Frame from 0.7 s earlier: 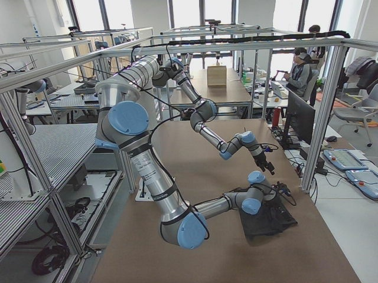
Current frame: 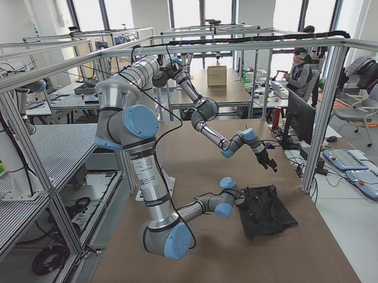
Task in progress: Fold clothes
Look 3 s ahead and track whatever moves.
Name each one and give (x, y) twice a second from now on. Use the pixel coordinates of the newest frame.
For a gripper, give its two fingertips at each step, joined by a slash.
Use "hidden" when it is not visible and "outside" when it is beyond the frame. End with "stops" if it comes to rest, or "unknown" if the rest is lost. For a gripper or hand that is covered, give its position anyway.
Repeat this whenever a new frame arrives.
black garment: (266, 212) (269, 212) (272, 212) stops
left gripper: (266, 169)/(276, 172) (267, 168)/(277, 171) (268, 168)/(277, 171) (269, 166)/(277, 169) (269, 162)/(276, 164) (270, 158)/(275, 159) (271, 154)/(275, 156)
right gripper: (248, 218)/(258, 222) (260, 211)/(270, 215) (272, 204)/(282, 207) (284, 203)/(295, 206) (296, 211)/(309, 217) (308, 220)/(324, 227) (317, 226)/(334, 235)

